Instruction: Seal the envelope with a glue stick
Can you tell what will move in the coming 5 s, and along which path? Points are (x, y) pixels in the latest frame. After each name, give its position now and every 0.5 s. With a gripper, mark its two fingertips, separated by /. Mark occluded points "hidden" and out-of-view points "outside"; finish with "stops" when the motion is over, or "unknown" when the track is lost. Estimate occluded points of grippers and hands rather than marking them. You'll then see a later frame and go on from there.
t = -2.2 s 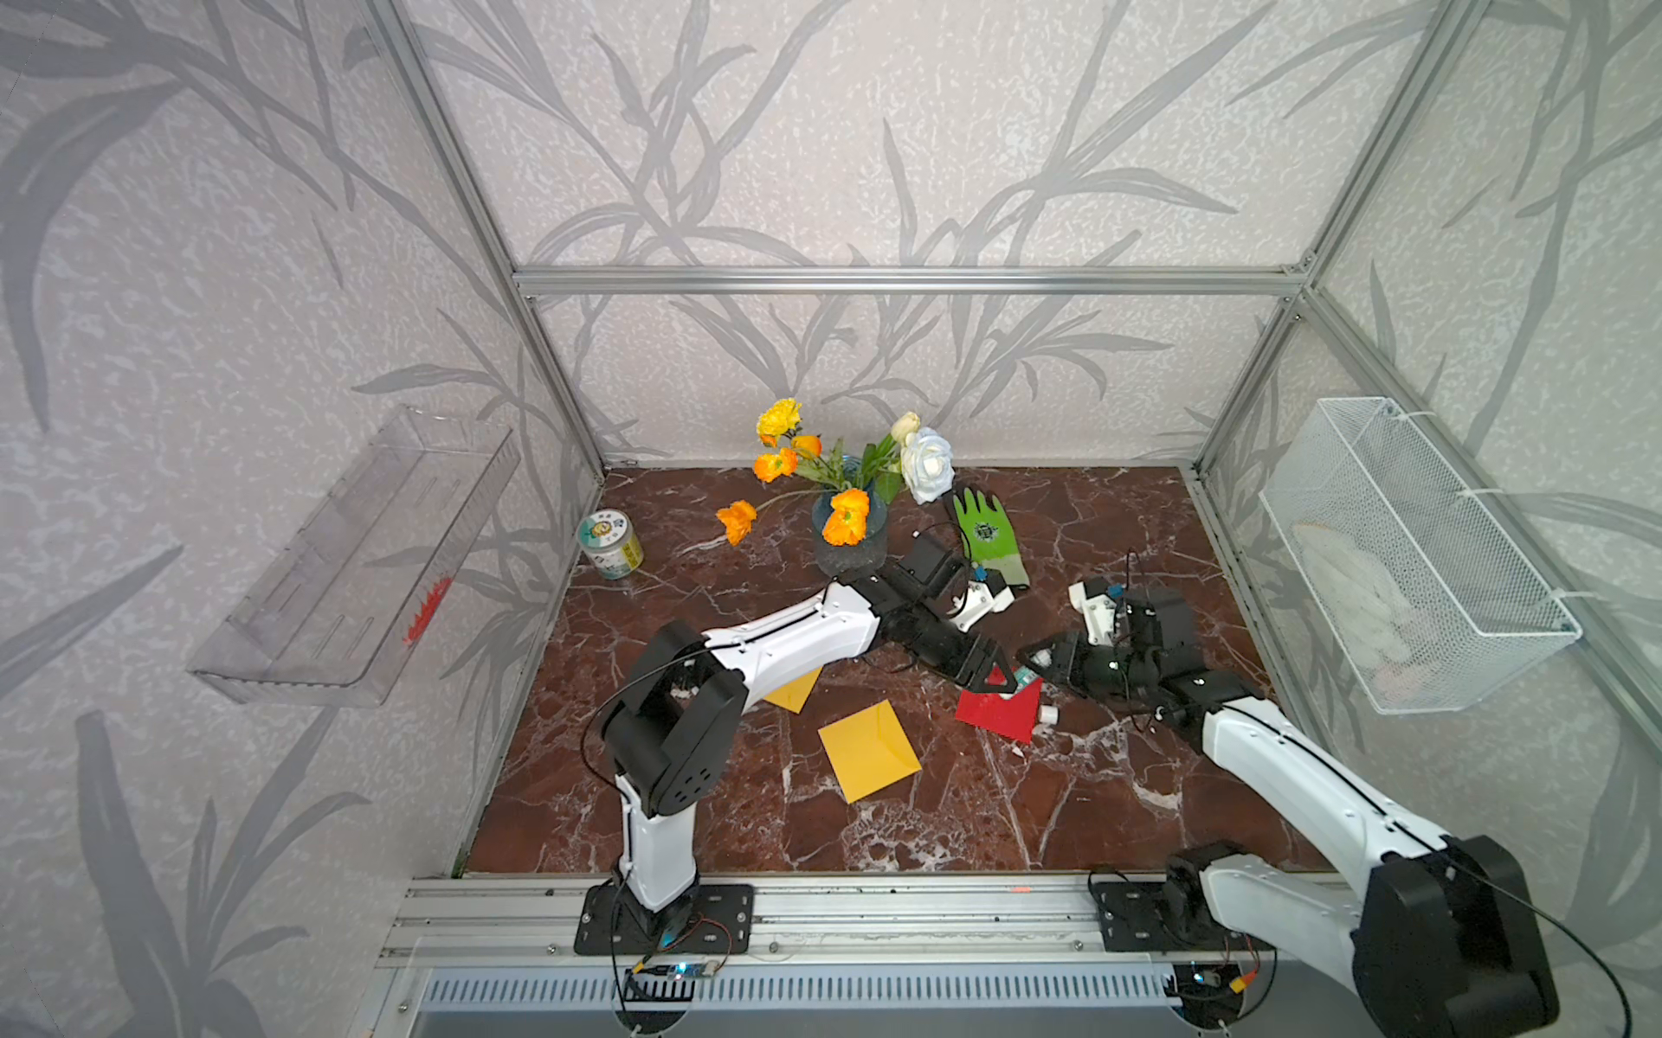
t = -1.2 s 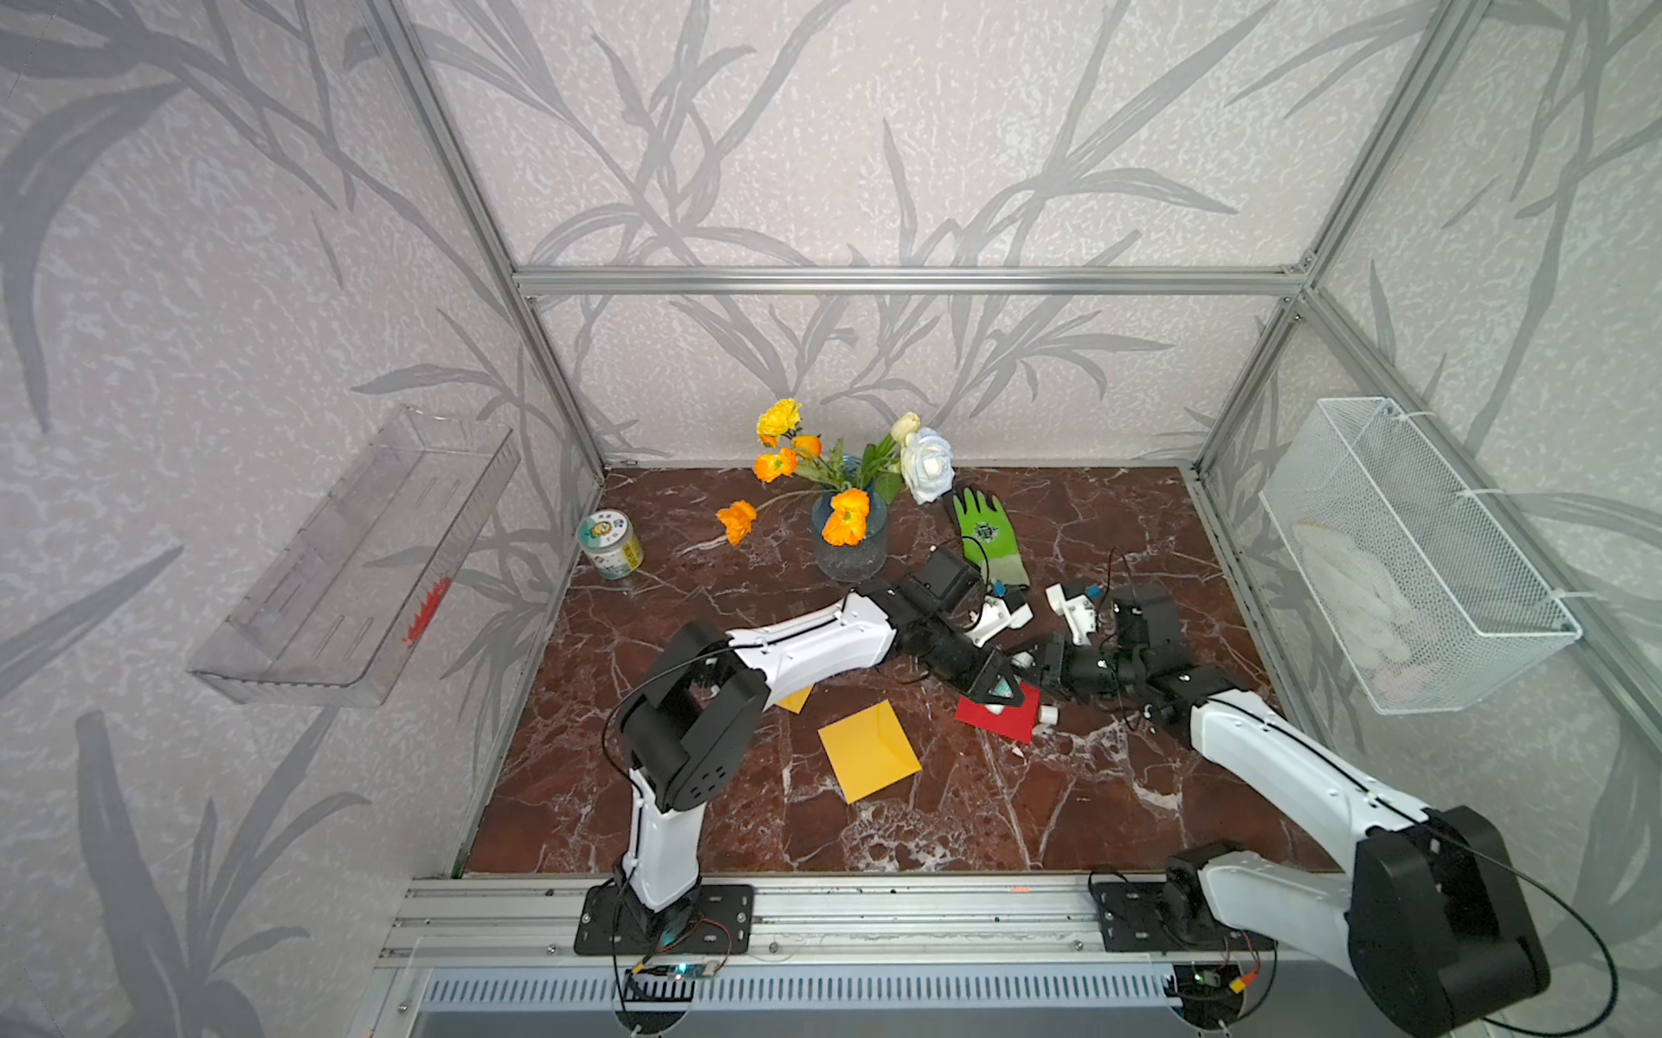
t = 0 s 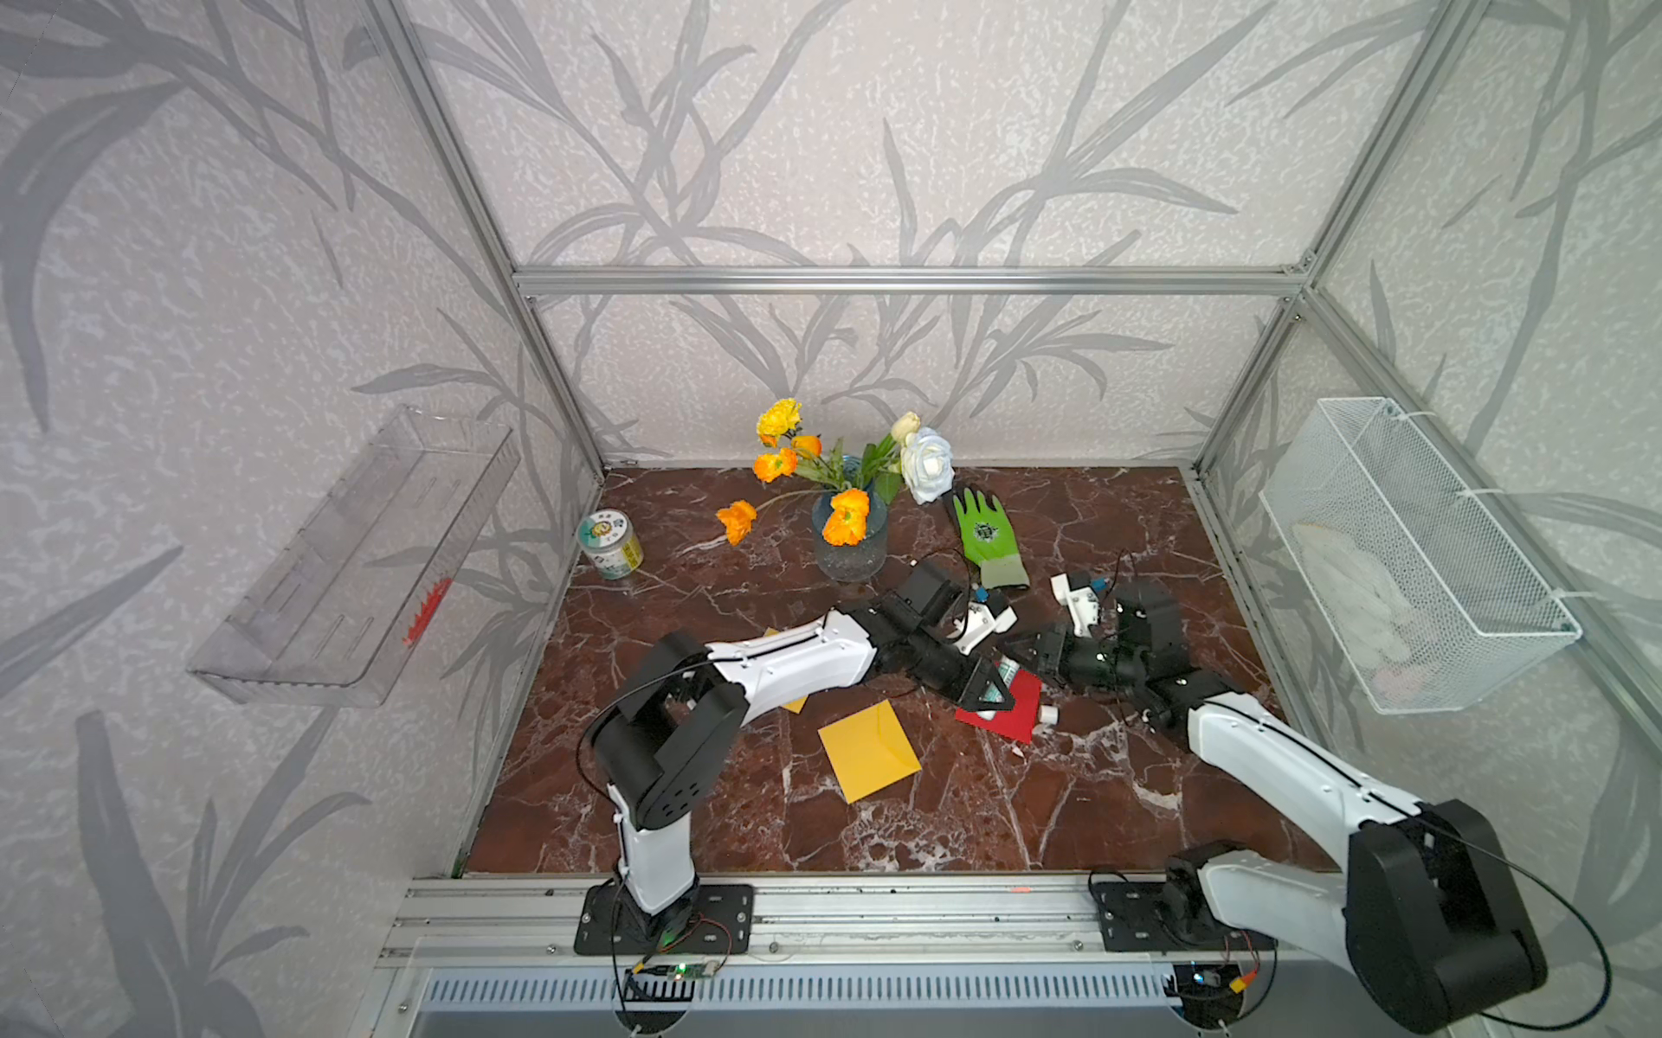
white and green glue stick: (997, 690) (996, 686) (992, 686) (970, 667) (961, 668) (962, 676) (970, 687) (966, 687) (950, 662) stops
left gripper: (1000, 711)/(1013, 698) (1002, 709)/(1015, 696) (997, 715)/(1010, 702) (973, 697)/(988, 682) (963, 695)/(979, 681) (965, 701)/(981, 688) (974, 714)/(988, 701) (972, 714)/(985, 701) (956, 689)/(971, 673) (956, 693)/(971, 677) (957, 704)/(972, 689)
right gripper: (1000, 644)/(1010, 664) (1001, 637)/(1008, 658) (993, 635)/(1000, 656) (979, 634)/(987, 653) (969, 632)/(978, 651) (966, 631)/(975, 651) (968, 635)/(977, 656) (963, 636)/(973, 657) (950, 624)/(958, 645) stops

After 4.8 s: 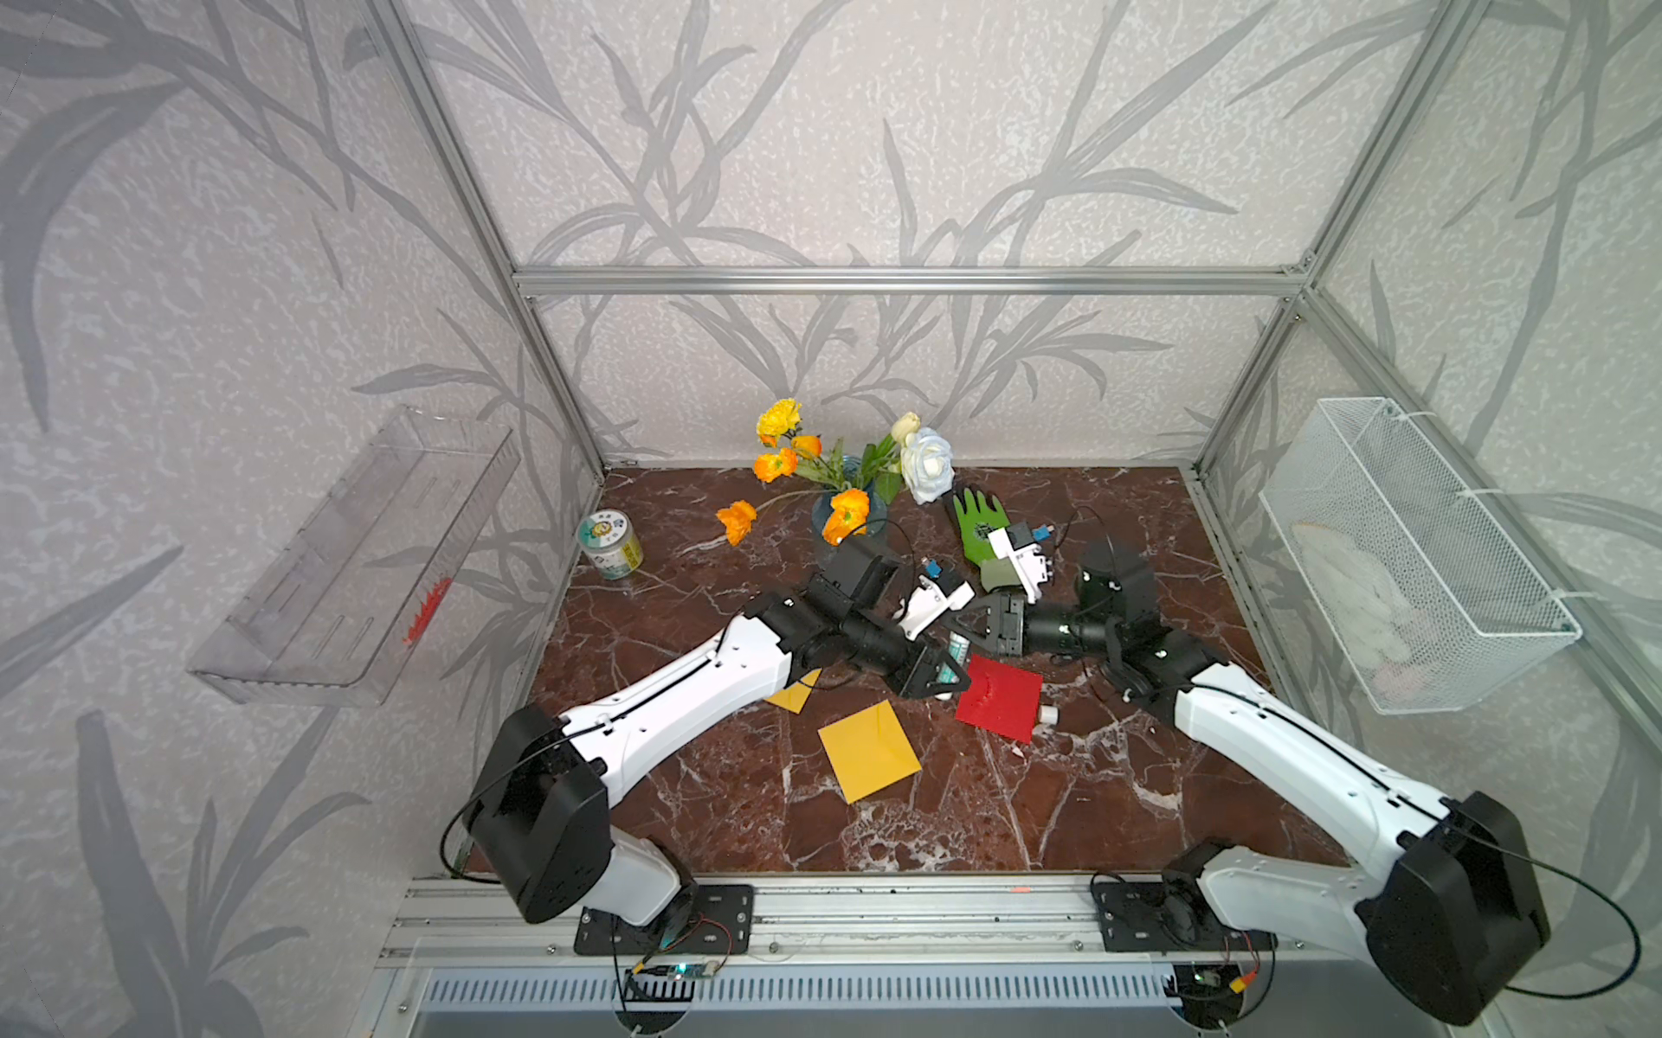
right gripper: (945, 618)/(953, 638) (950, 635)/(960, 656) (943, 629)/(953, 649) (938, 622)/(949, 643) (938, 619)/(949, 640) (940, 618)/(950, 639) (940, 621)/(950, 641) (945, 636)/(956, 657) (930, 636)/(940, 657) (928, 632)/(938, 653) (975, 623)/(986, 647)

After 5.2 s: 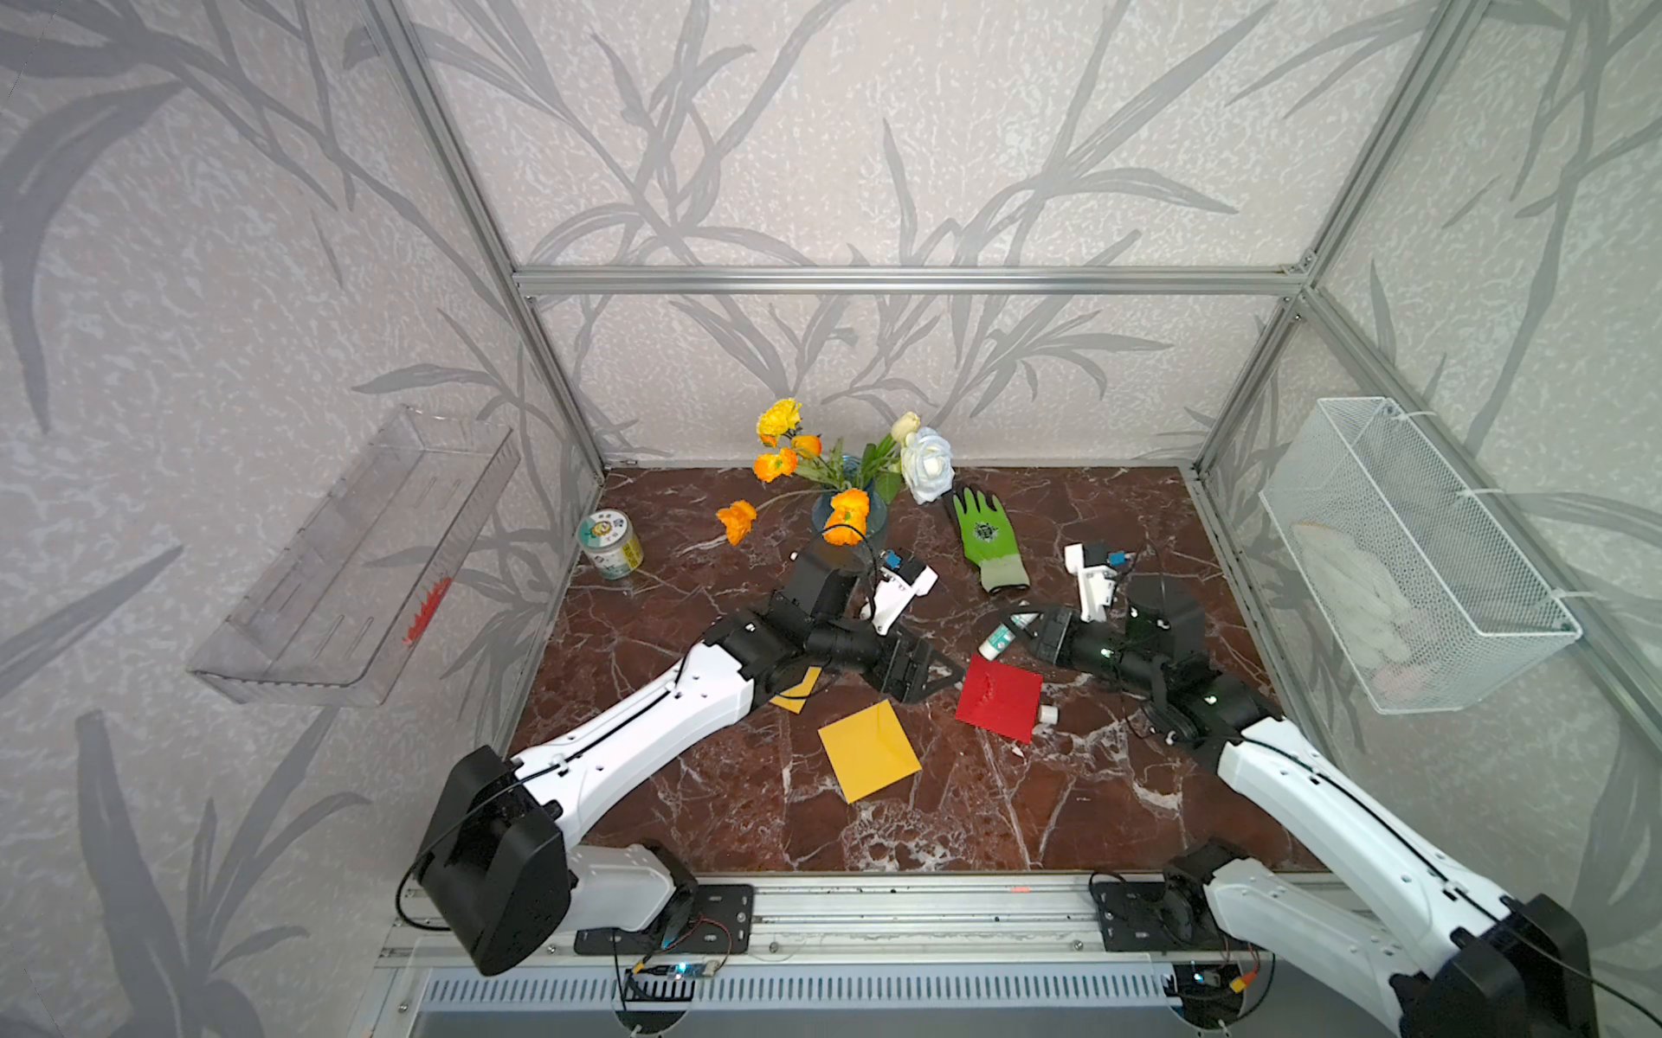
white and green glue stick: (1005, 636) (1096, 695) (1098, 719) (1085, 714) (1077, 709) (1071, 704) (1070, 699) stops
left gripper: (940, 690)/(961, 672) (950, 682)/(969, 667) (989, 700)/(1008, 684) (1013, 708)/(1031, 693) (1030, 719)/(1046, 702) stops
right gripper: (1008, 618)/(1018, 644) (1093, 677)/(1106, 703) (1098, 703)/(1111, 727) (1088, 698)/(1101, 721) (1082, 694)/(1092, 717) (1078, 689)/(1089, 710) (1078, 684)/(1088, 704) (1080, 678)/(1090, 699) stops

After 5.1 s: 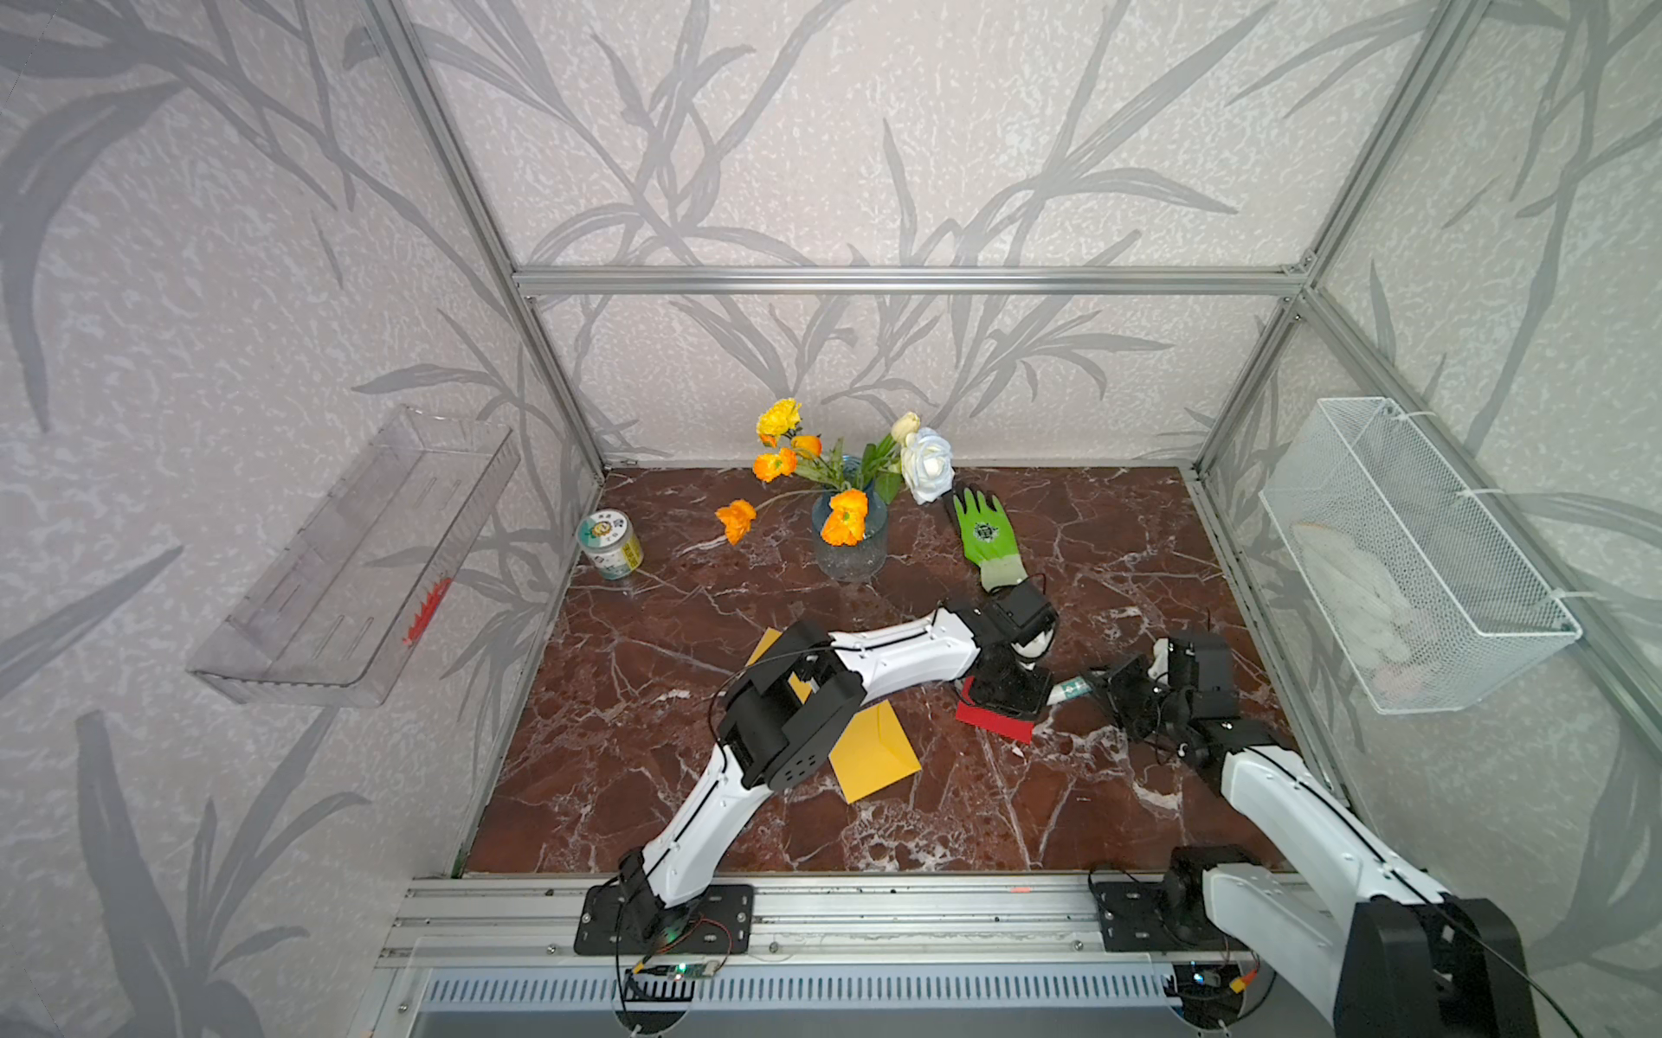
left gripper: (1041, 714)/(1049, 690) (1041, 714)/(1049, 690) (1041, 714)/(1049, 690) (1043, 712)/(1050, 688) (1044, 711)/(1052, 685) (1014, 699)/(1024, 678) (984, 687)/(996, 671) (958, 685)/(971, 672) (951, 687)/(965, 674) (945, 682)/(961, 669) (935, 678)/(950, 664)
right gripper: (1085, 672)/(1093, 693) (1084, 673)/(1092, 694) (1083, 675)/(1091, 695) (1086, 671)/(1093, 692) (1088, 667)/(1096, 688) (1065, 679)/(1074, 700) (1042, 691)/(1052, 712) (1028, 714)/(1036, 734) (1015, 737)/(1022, 758) (1006, 758)/(1011, 778) (1049, 730)/(1055, 752)

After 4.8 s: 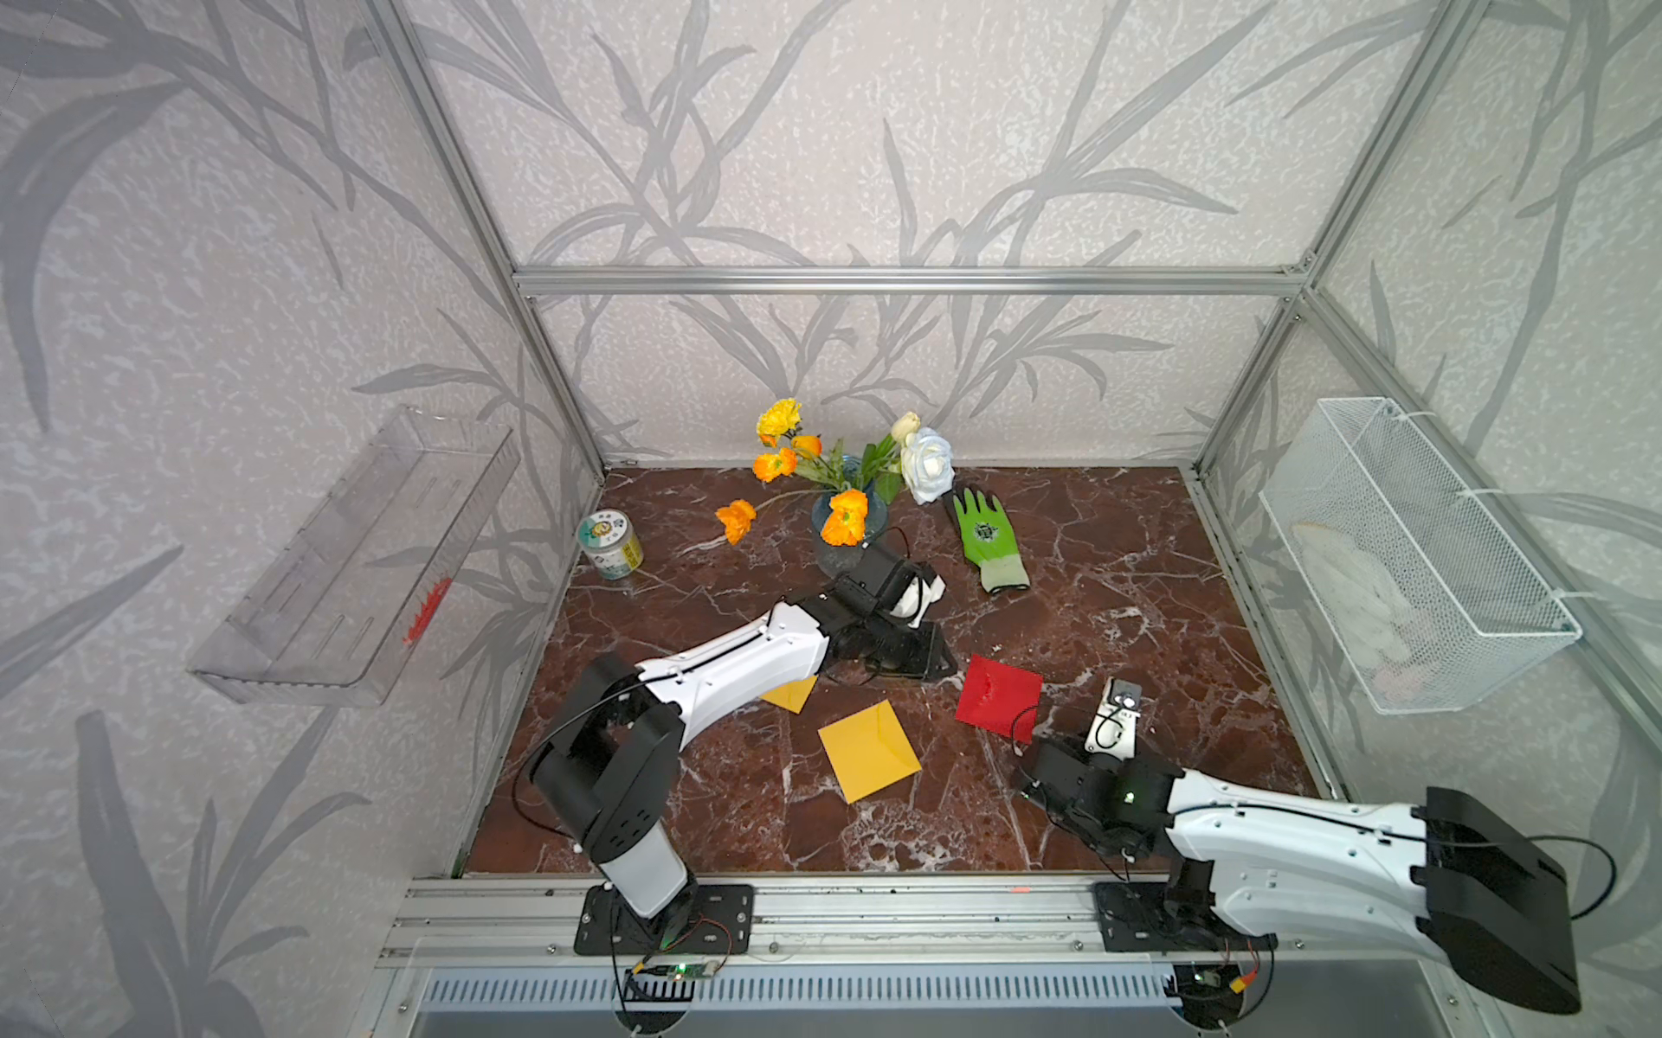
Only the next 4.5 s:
left gripper: (940, 680)/(956, 667) (921, 673)/(936, 658) (891, 670)/(904, 653) (862, 679)/(877, 660) (820, 675)/(832, 651) (748, 657)/(760, 633) (650, 669)/(671, 654) (607, 663)/(635, 652) (618, 649)/(649, 638) (618, 649)/(649, 638)
right gripper: (1013, 758)/(1018, 778) (1094, 693)/(1106, 714) (1072, 707)/(1102, 707) (1061, 703)/(1091, 706) (1067, 663)/(1082, 682) (1082, 637)/(1090, 665) (1089, 633)/(1099, 660) (1084, 626)/(1094, 652) (1071, 621)/(1082, 647) (1070, 623)/(1080, 649)

